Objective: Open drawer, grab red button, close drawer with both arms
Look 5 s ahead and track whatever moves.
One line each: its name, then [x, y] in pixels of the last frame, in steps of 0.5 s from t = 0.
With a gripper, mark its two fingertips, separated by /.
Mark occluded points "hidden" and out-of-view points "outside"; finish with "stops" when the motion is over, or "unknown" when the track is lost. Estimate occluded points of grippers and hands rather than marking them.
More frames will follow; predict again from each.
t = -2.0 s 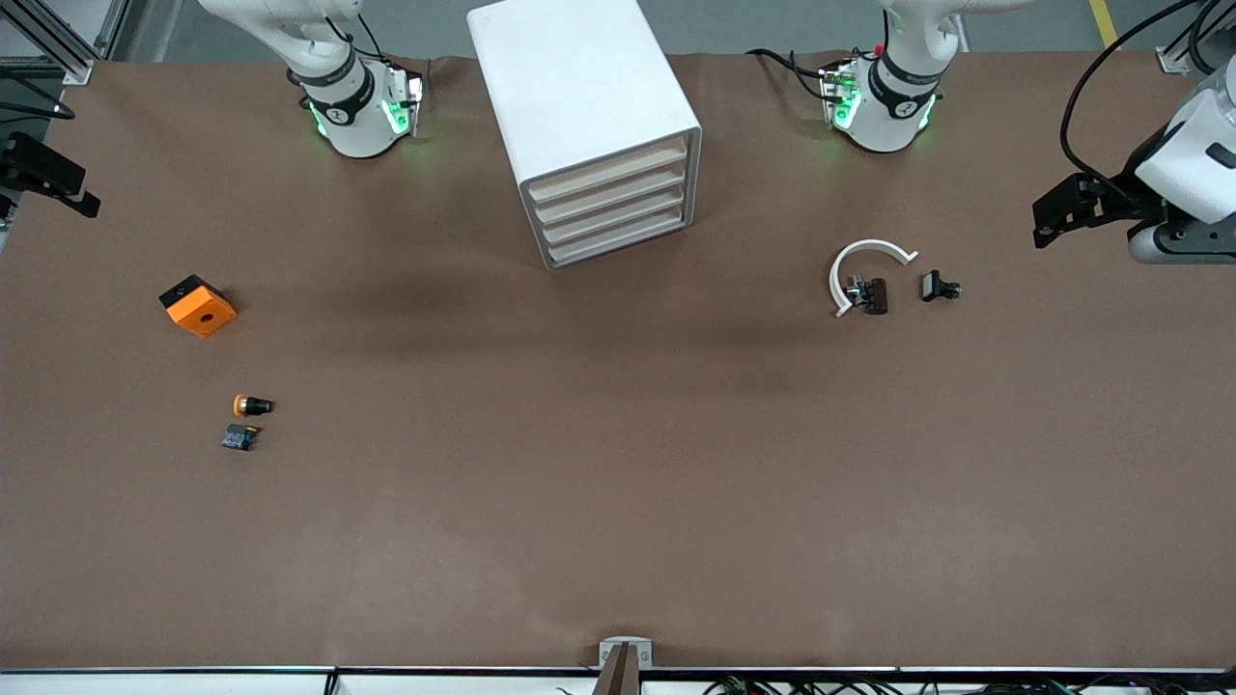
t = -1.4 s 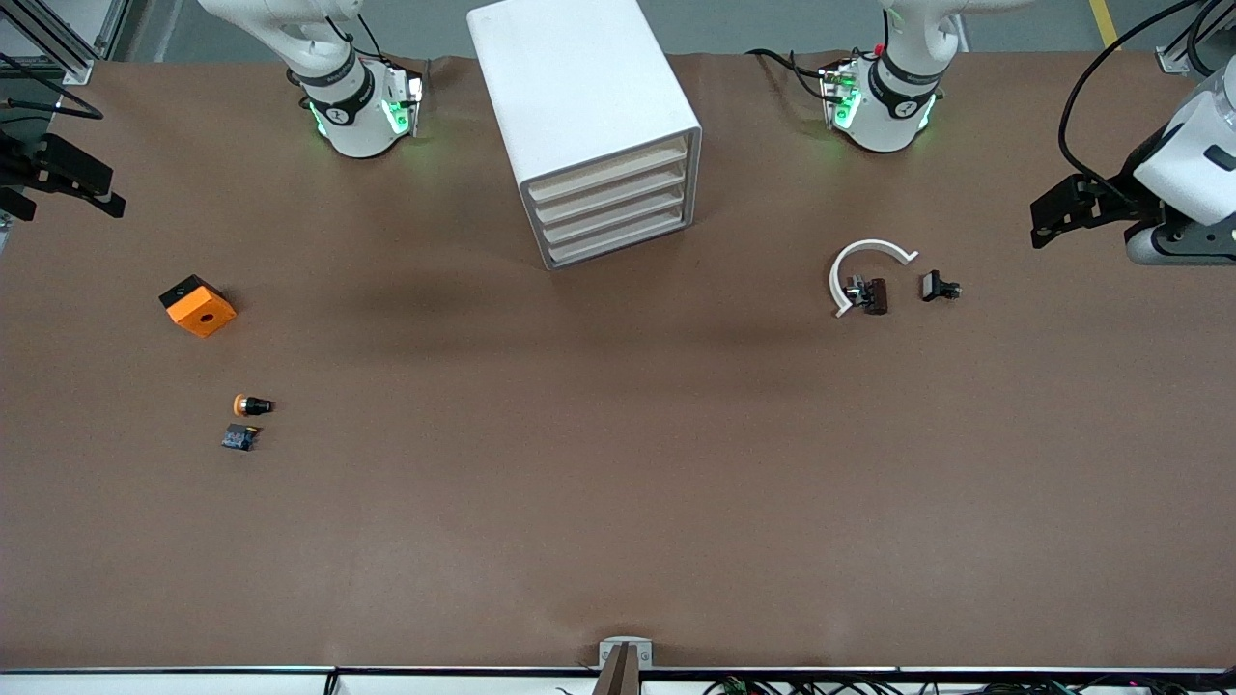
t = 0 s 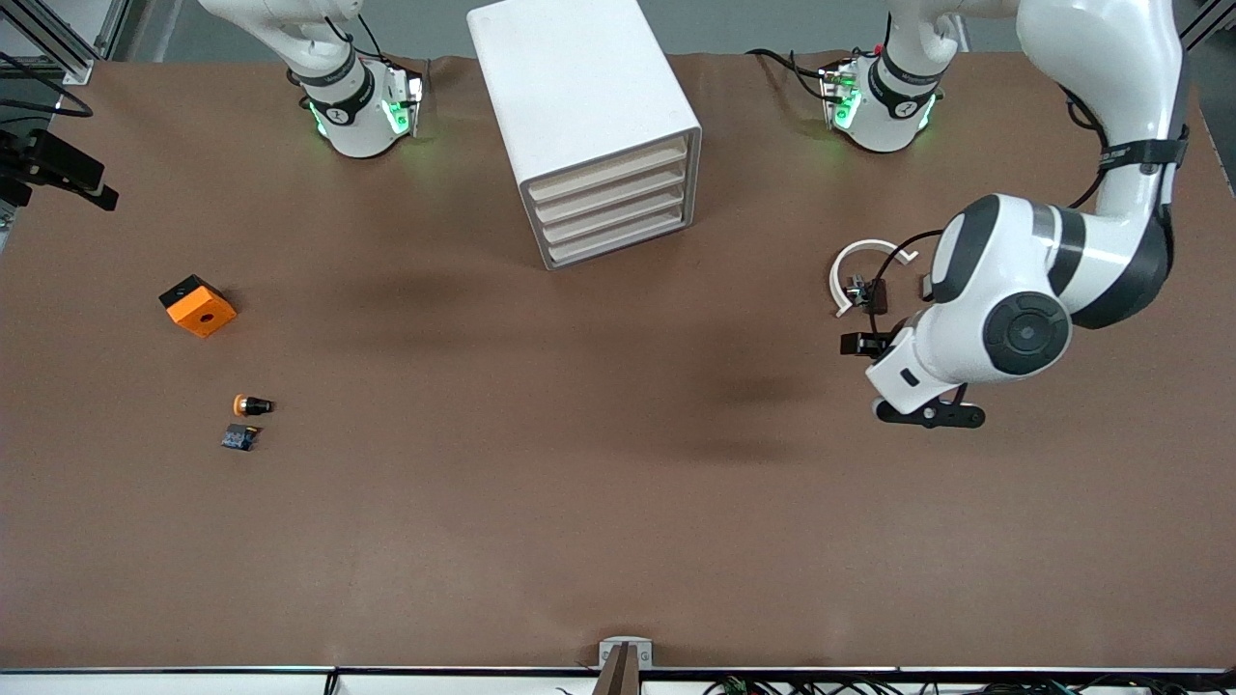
robot's left gripper: [853, 347]/[915, 350] [836, 355]/[897, 349] [787, 356]/[841, 334] [732, 351]/[765, 304] [699, 330]/[718, 277] [684, 285]/[694, 234] [677, 266]/[683, 220] [663, 246]/[667, 209] [667, 213]/[669, 192] [661, 203]/[663, 186] [658, 197]/[659, 180]
robot's right gripper: [33, 199]/[113, 203] [33, 195]/[115, 199] [66, 197]/[149, 196] [54, 196]/[136, 197] [16, 196]/[100, 195] [18, 196]/[102, 194] [19, 196]/[102, 195] [19, 196]/[102, 195] [10, 195]/[93, 195] stops

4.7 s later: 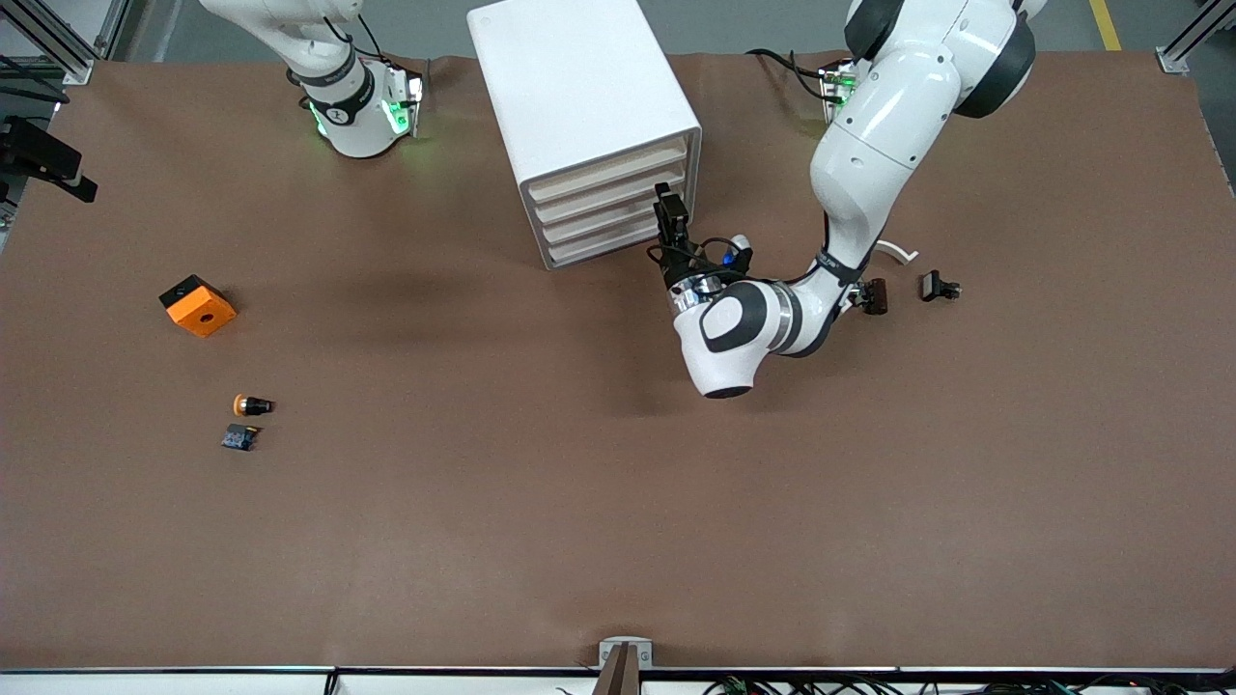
white drawer: [593, 133] [593, 133] [593, 133] [593, 133] [593, 133] [606, 165] [619, 197] [632, 230] stops
red button with black body: hidden hidden hidden hidden hidden hidden [650, 201] [664, 230] stops
robot's left gripper: [657, 200]/[659, 183] [657, 189]/[657, 173] [657, 178]/[657, 164] [651, 164]/[651, 158] [652, 163]/[652, 161] [665, 189]/[665, 187] [680, 218]/[680, 216] [697, 251]/[697, 247] [697, 260]/[700, 243] [704, 283]/[711, 249] [722, 312]/[743, 268]
robot's right gripper: [9, 195]/[92, 195] [7, 195]/[91, 195] [5, 194]/[88, 195] [28, 225]/[105, 227] [69, 277]/[138, 280] [87, 277]/[152, 291] [200, 265]/[256, 303] [428, 227]/[472, 273] [586, 153]/[630, 193] [628, 172]/[671, 209] [631, 192]/[672, 229]

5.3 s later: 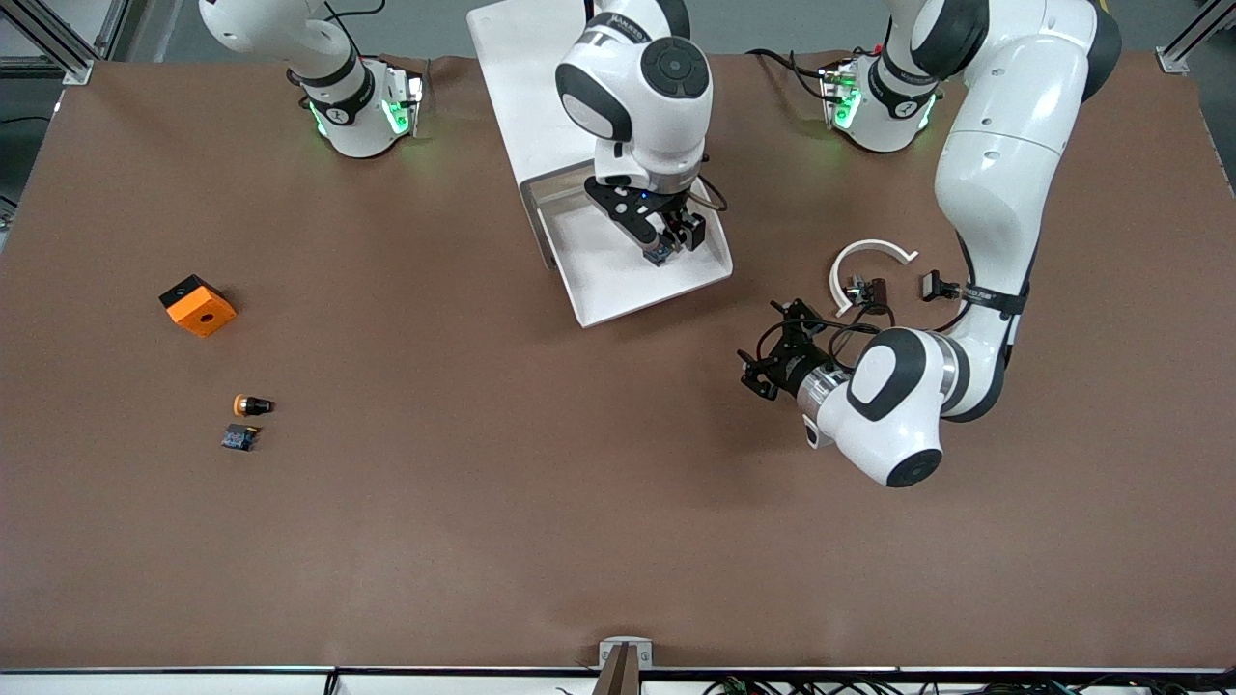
red button with black body: [664, 239] [664, 239] [664, 239] [664, 239] [664, 239] [664, 239] [664, 239] [663, 259] [525, 330] [388, 399] [342, 414]
robot's left gripper: [742, 350]/[772, 305] [760, 412]/[798, 372] [776, 450]/[821, 416] [772, 456]/[818, 422] [772, 456]/[817, 422] [771, 454]/[817, 421] [771, 453]/[816, 420] [771, 453]/[816, 419] [758, 447]/[804, 416] [714, 417]/[763, 393] [667, 375]/[717, 353]
robot's right gripper: [638, 211]/[678, 247] [641, 233]/[682, 267] [638, 239]/[680, 271] [638, 239]/[680, 271] [641, 245]/[676, 271] [647, 248]/[674, 268] [651, 251]/[670, 266] [643, 271]/[663, 286] [506, 343]/[530, 355] [374, 415]/[398, 422] [298, 437]/[321, 442]

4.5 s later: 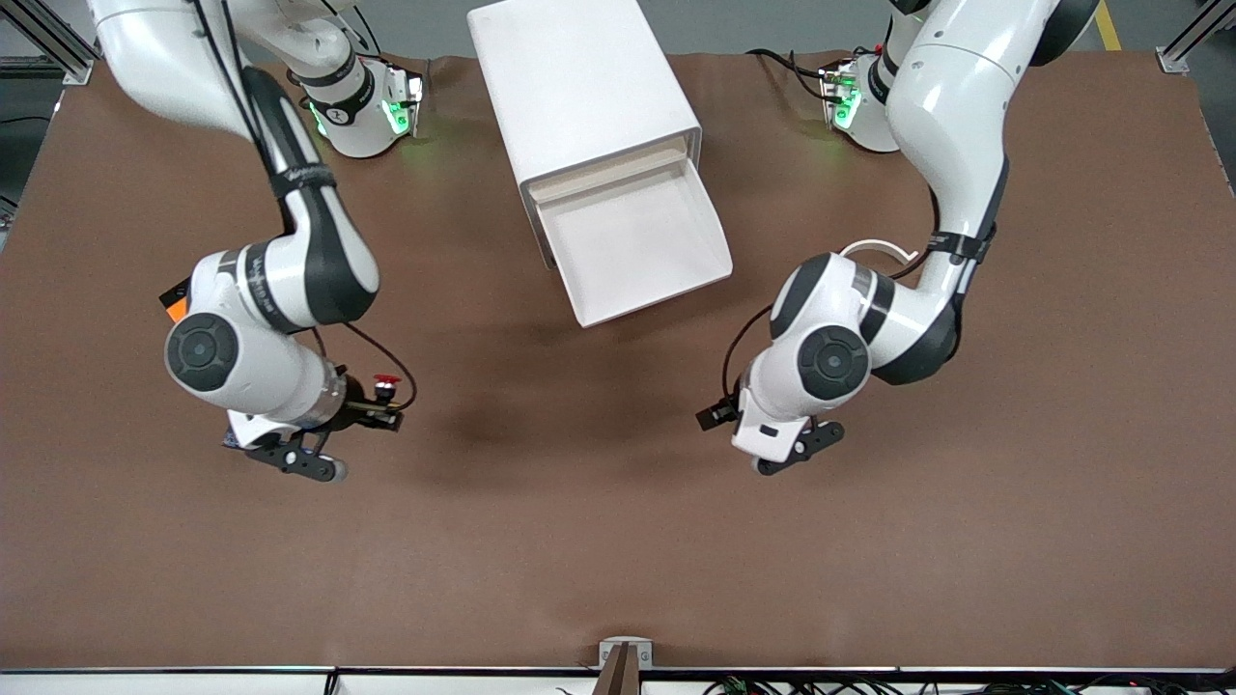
white drawer: [633, 237] [633, 237] [633, 237] [622, 212] [607, 172] [596, 142] stops
red button with black body: [382, 402] [341, 415] [299, 428] [288, 431] stops
robot's left gripper: [712, 416]/[761, 391] [666, 373]/[715, 352] [646, 330]/[694, 309] [621, 295]/[670, 273] [601, 258]/[648, 235] [589, 227]/[634, 204] [584, 218]/[629, 195] [585, 223]/[630, 200] [631, 299]/[677, 270] [744, 350]/[798, 319] [866, 295]/[933, 279]
robot's right gripper: [370, 417]/[394, 424] [297, 437]/[319, 442] [275, 446]/[295, 452] [271, 444]/[290, 451] [267, 444]/[287, 451] [262, 441]/[295, 454] [237, 425]/[284, 441] [190, 387]/[243, 404] [120, 331]/[184, 349] [70, 300]/[141, 314] [37, 300]/[109, 308]

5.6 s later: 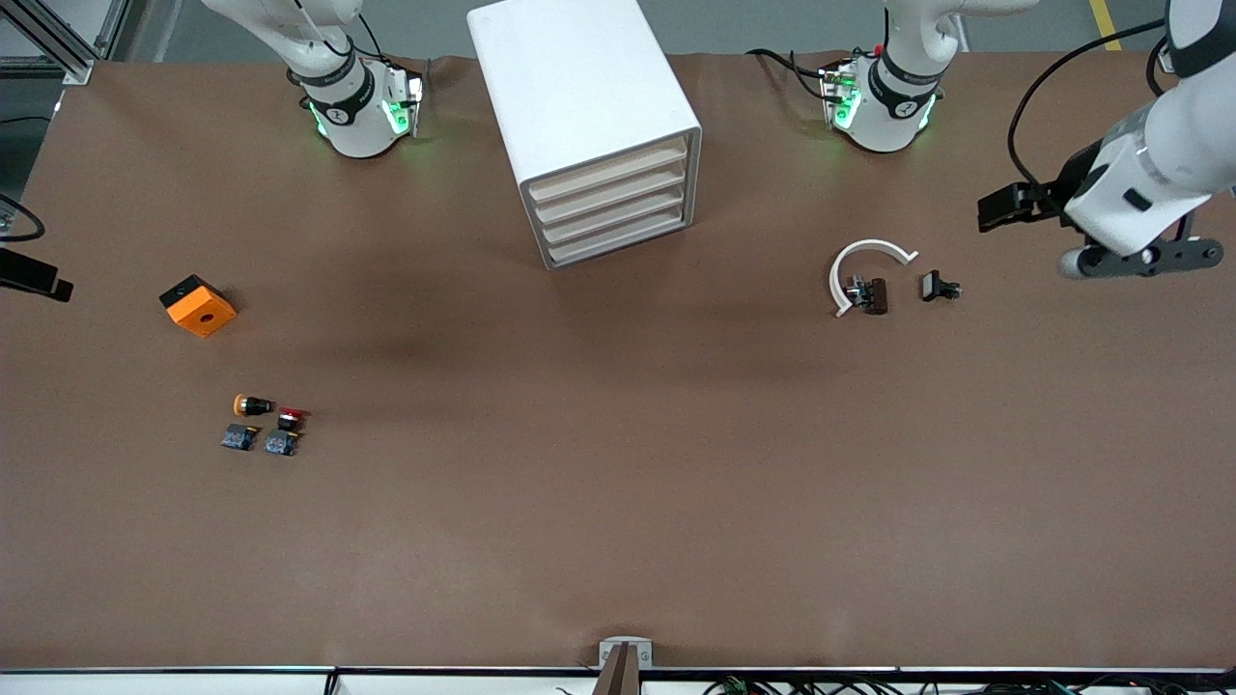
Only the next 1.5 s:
robot's left gripper: [981, 226]/[1055, 220] [1034, 208]/[1109, 204] [1061, 256]/[1142, 253] [1056, 252]/[1137, 249]
robot's right gripper: outside/[66, 293] outside/[51, 263] outside/[53, 243] [1, 205]/[81, 213]

